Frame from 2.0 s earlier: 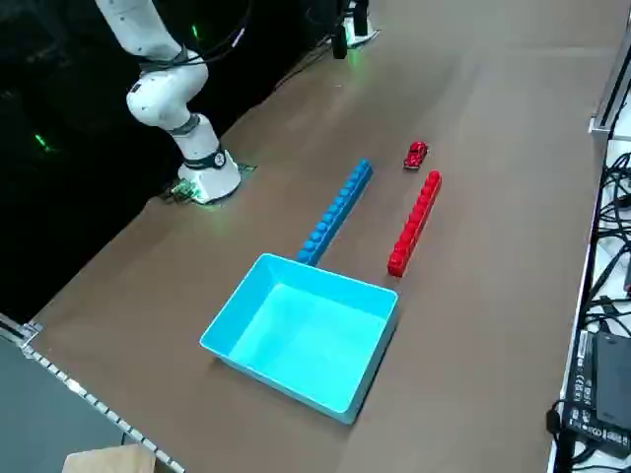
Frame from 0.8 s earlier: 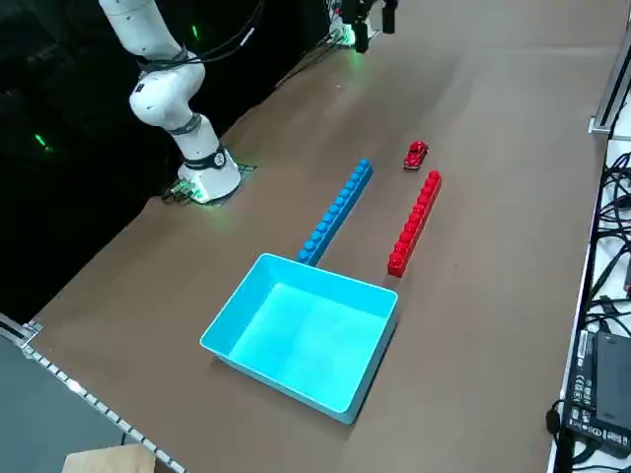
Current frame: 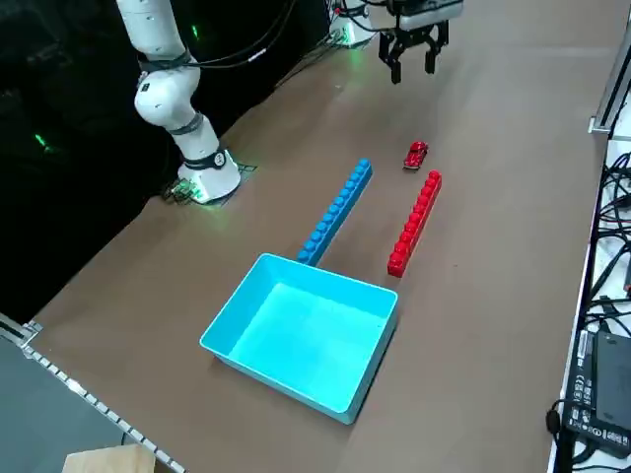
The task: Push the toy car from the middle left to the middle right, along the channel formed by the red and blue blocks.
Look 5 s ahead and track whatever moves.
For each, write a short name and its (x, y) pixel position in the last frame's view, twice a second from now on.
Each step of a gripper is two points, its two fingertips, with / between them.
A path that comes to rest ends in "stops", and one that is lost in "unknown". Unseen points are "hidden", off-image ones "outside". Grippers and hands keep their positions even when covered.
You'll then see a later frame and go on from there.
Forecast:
gripper: (394, 82)/(429, 71) (401, 99)/(431, 95) (411, 117)/(436, 118) (408, 130)/(429, 133) (404, 136)/(424, 138) (406, 144)/(425, 146) (406, 148)/(424, 150) stops

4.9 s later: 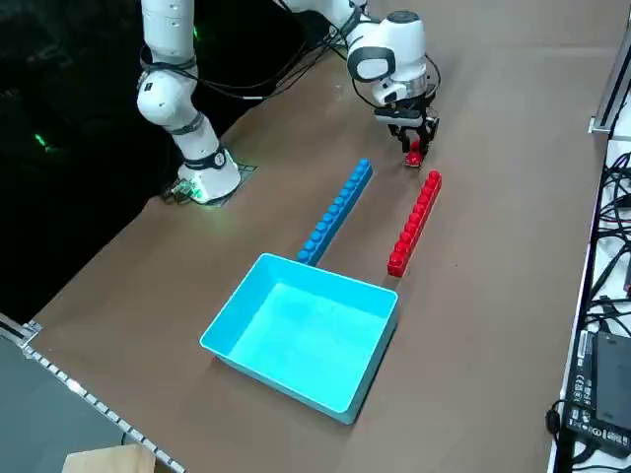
red toy car: (415, 153) (418, 148) (420, 143) (423, 138) (426, 133) (429, 128) (431, 126) (424, 142) (398, 197) (368, 261) (363, 272)
gripper: (408, 153)/(422, 155) (411, 147)/(425, 149) (414, 142)/(427, 144) (417, 138)/(430, 139) (420, 133)/(434, 134) (424, 128)/(437, 129) (424, 128)/(439, 129) (421, 118)/(450, 120) (420, 92)/(451, 93) (416, 81)/(448, 78) (418, 70)/(452, 63)

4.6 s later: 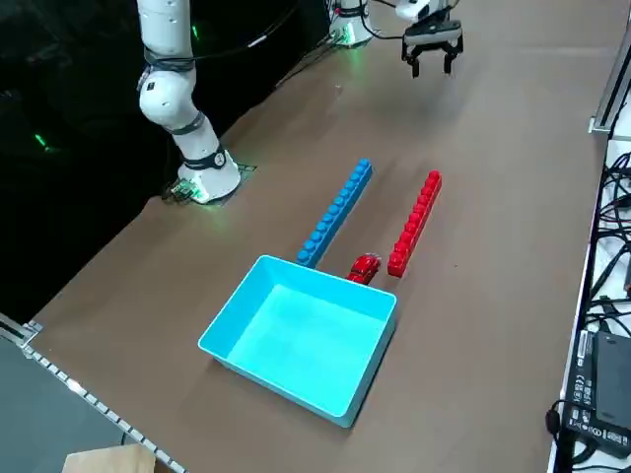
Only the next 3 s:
gripper: (416, 78)/(448, 74) (419, 68)/(453, 61) (413, 51)/(446, 37) (401, 48)/(428, 32) (389, 50)/(409, 31) (375, 55)/(392, 34) (363, 57)/(382, 35)

